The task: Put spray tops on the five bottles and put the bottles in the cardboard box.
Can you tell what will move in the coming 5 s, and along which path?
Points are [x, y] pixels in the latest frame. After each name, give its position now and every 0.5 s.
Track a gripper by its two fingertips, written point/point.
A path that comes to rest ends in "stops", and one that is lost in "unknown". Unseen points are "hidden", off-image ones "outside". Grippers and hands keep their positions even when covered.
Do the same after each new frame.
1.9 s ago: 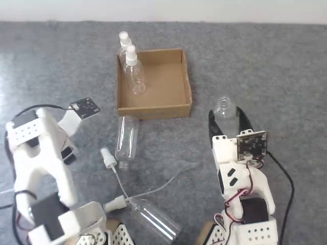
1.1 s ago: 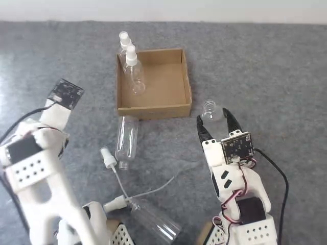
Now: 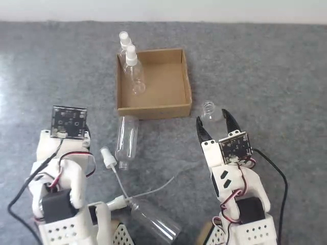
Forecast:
clear plastic bottle: [214, 122] [211, 124] [203, 127] [193, 133] [182, 139] [171, 144] [167, 147] [165, 149] stops
white spray top with tube: hidden [75, 122] [78, 115] [81, 107] [84, 100] [87, 93] [95, 92] [103, 93] [99, 89] [108, 96] [117, 102]
left gripper: [74, 124]/[84, 122] [69, 115]/[82, 114] [68, 106]/[82, 101] [69, 99]/[82, 92] [69, 92]/[82, 84] [70, 85]/[82, 76] [78, 83]/[91, 75] [87, 84]/[101, 75] [83, 81]/[97, 71] [92, 86]/[107, 78] [102, 91]/[117, 84]
right gripper: [198, 116]/[222, 109] [195, 118]/[219, 109] [186, 122]/[210, 112] [176, 130]/[198, 118] [165, 138]/[185, 123] [154, 146]/[173, 128] [150, 149]/[168, 130] [147, 151]/[166, 132] stops

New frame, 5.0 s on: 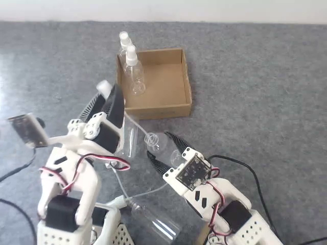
clear plastic bottle: [165, 149] [166, 147] [168, 146] [169, 145] [170, 144] stops
white spray top with tube: [117, 102] [127, 108] [137, 114] [146, 118] [152, 119] [157, 122] [158, 124] [155, 124] stops
left gripper: [102, 91]/[117, 84] [113, 96]/[128, 91] [124, 101]/[140, 98] [135, 105]/[150, 103] [143, 107]/[158, 107] [150, 111]/[165, 113] [148, 114]/[168, 116] [142, 116]/[173, 121] [139, 111]/[176, 118] [112, 103]/[150, 101] [100, 100]/[136, 92]
right gripper: [147, 151]/[166, 132] [148, 149]/[167, 130] [150, 148]/[169, 129] [151, 146]/[170, 128] [152, 146]/[171, 127] [153, 144]/[172, 126] [153, 142]/[172, 125] [152, 140]/[173, 124] stops

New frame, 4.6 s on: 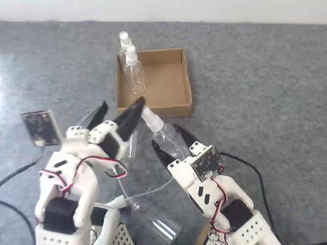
clear plastic bottle: [171, 143] [171, 142] [171, 142] [171, 141] [170, 140] [169, 139] [167, 136] [166, 135] stops
white spray top with tube: [155, 123] [155, 122] [160, 124] [161, 124] [163, 126] [166, 129] [168, 132] [169, 135] [169, 135] [169, 135] [171, 134]
left gripper: [105, 101]/[143, 96] [99, 100]/[134, 91] [116, 103]/[151, 100] [115, 103]/[150, 100] [119, 104]/[155, 104] [122, 104]/[159, 107] [117, 104]/[154, 106] [101, 103]/[138, 101] [65, 117]/[99, 105] [57, 126]/[88, 111] [57, 127]/[87, 112]

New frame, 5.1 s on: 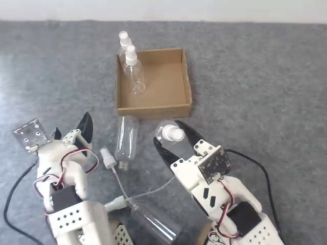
clear plastic bottle: [168, 133] [163, 120] [158, 107] [145, 94] [137, 82] [133, 81] [131, 86] [132, 90] stops
white spray top with tube: [172, 134] [167, 120] [161, 107] [144, 87] [134, 70] [129, 65] [127, 70] [128, 75] [131, 75] stops
right gripper: [154, 137]/[175, 120] [148, 124]/[170, 106] [142, 110]/[166, 91] [129, 94]/[152, 76] [120, 80]/[143, 66] [117, 77]/[140, 66] [116, 82]/[140, 71] [119, 87]/[141, 76] [121, 86]/[143, 76] [121, 87]/[144, 76] [123, 90]/[146, 79]

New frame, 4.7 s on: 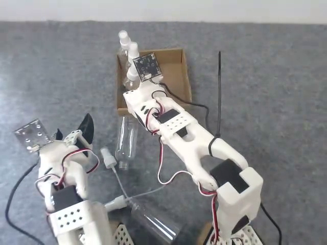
left gripper: [58, 128]/[88, 113] [58, 128]/[88, 113] [58, 128]/[88, 113] [58, 128]/[88, 113] [58, 128]/[88, 113] [53, 129]/[83, 113] [49, 130]/[78, 113] [46, 130]/[75, 112] [44, 130]/[74, 112] [44, 130]/[74, 112] [38, 134]/[67, 114]
right gripper: [121, 87]/[144, 77] [124, 91]/[147, 81] [126, 92]/[151, 81] [129, 92]/[154, 81] [132, 93]/[158, 81] [137, 94]/[167, 83] [143, 95]/[176, 85] [141, 120]/[171, 107] [141, 150]/[168, 134] [144, 185]/[165, 168] [144, 212]/[160, 192]

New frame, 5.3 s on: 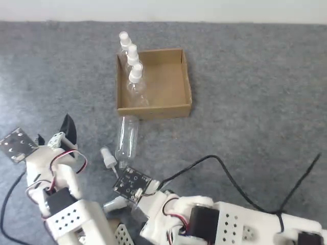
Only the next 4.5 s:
clear plastic bottle: [155, 220] [155, 220] [155, 220] [155, 219] [164, 210] hidden hidden hidden hidden hidden
white spray top with tube: [113, 168] [113, 168] [113, 168] [113, 168] [115, 166] [121, 164] [126, 163] stops
right gripper: [142, 225]/[157, 200] [140, 227]/[158, 203] [142, 227]/[156, 207] [143, 226]/[156, 208] [153, 217]/[166, 199] [170, 197]/[184, 181] [188, 177]/[204, 163] [206, 168]/[224, 157] [208, 171]/[227, 160] [208, 171]/[227, 159]

